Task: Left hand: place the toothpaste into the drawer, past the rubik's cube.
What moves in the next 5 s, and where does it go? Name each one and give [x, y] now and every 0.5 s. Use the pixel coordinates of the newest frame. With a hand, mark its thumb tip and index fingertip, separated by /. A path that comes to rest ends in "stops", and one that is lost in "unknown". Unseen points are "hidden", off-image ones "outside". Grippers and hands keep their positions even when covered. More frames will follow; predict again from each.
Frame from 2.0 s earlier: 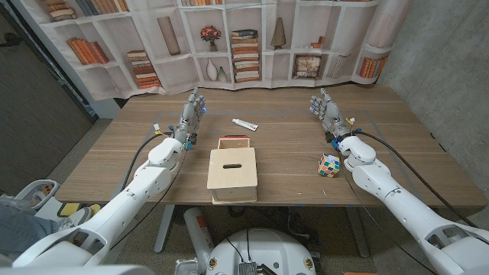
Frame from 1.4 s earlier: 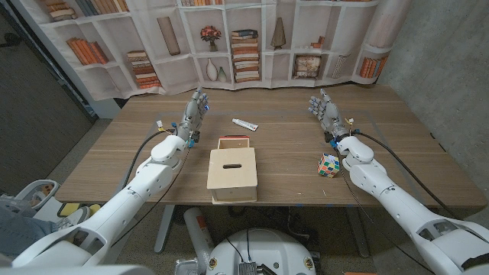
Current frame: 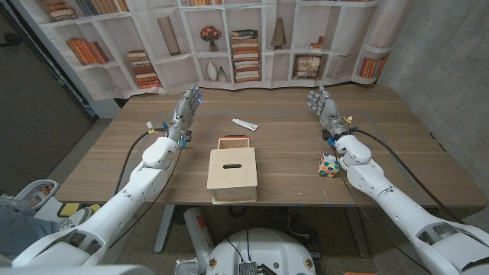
left robot hand: [195, 86]/[199, 88] [197, 85]/[198, 83] [201, 83]/[199, 79] [205, 82]/[201, 77] [209, 82]/[203, 76] [213, 84]/[206, 75] [217, 85]/[209, 75] [222, 87]/[213, 75] [227, 90]/[218, 75] [230, 92]/[222, 76] [234, 95]/[225, 77]

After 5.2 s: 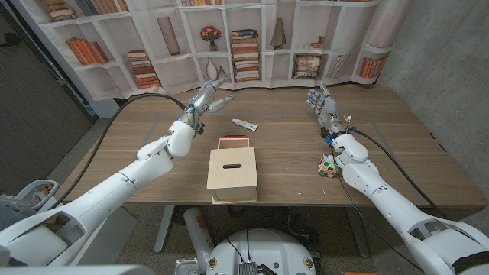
left robot hand: [235, 95]/[227, 78] [240, 99]/[231, 79] [243, 104]/[238, 82] [244, 106]/[243, 85] [245, 108]/[246, 87] [243, 110]/[245, 91] [243, 113]/[246, 95] [242, 115]/[245, 96] [240, 117]/[244, 98] [242, 121]/[247, 101] [243, 123]/[248, 104]

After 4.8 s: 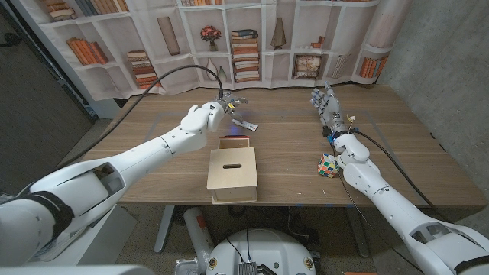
left robot hand: [243, 122]/[248, 102] [244, 125]/[248, 105] [244, 126]/[249, 109] [244, 127]/[249, 113] [245, 127]/[249, 117] [245, 128]/[249, 119] stops

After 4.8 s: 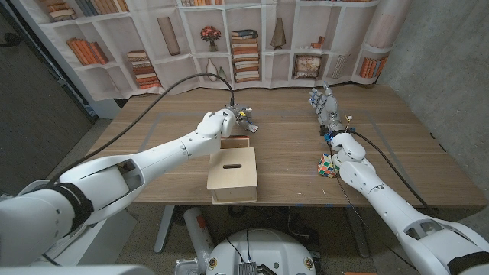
white toothpaste tube: [246, 125] [245, 125] [244, 122] [242, 118] [240, 115] [238, 113] [236, 110] [234, 108] [232, 105] [230, 102] [228, 100]
left robot hand: [248, 129]/[250, 122] [246, 129]/[249, 123] [244, 126]/[248, 121] [242, 122]/[247, 117] [240, 119]/[244, 114] [238, 117]/[242, 111] [236, 114]/[240, 109] [234, 111]/[238, 106] [231, 109]/[235, 103] [230, 107]/[232, 101] [229, 104]/[231, 98]

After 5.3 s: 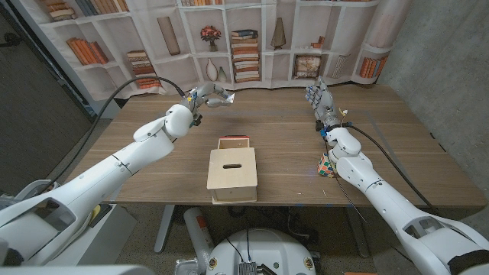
white toothpaste tube: [228, 99] [228, 96] [228, 95] [228, 96] [227, 96] [227, 97] [230, 99] [233, 101] [234, 104] [237, 108] [238, 111]
left robot hand: [229, 103]/[230, 96] [230, 101]/[230, 94] [230, 100]/[230, 93] [230, 101]/[229, 93] [229, 101]/[228, 93] [228, 102]/[228, 94] [231, 103]/[230, 96] [233, 105]/[231, 97] [235, 107]/[232, 99] [237, 111]/[234, 102] [239, 114]/[235, 105]

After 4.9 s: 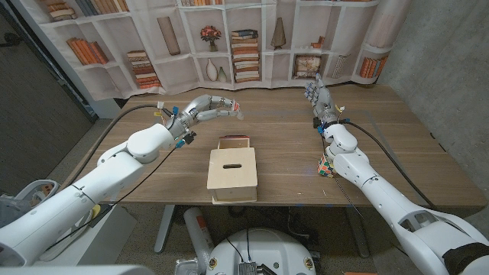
white toothpaste tube: [238, 110] [239, 114] [240, 116] [239, 119] [236, 122] [233, 125] [232, 128] [232, 130] [233, 133] [235, 136] [241, 142]
left robot hand: [238, 113]/[235, 105] [239, 117]/[237, 108] [241, 120]/[238, 112] [240, 123]/[238, 115] [237, 126]/[235, 117] [234, 129]/[232, 119] [233, 131]/[231, 122] [234, 133]/[232, 125] [235, 136]/[233, 127] [237, 136]/[235, 128] [239, 137]/[239, 121]

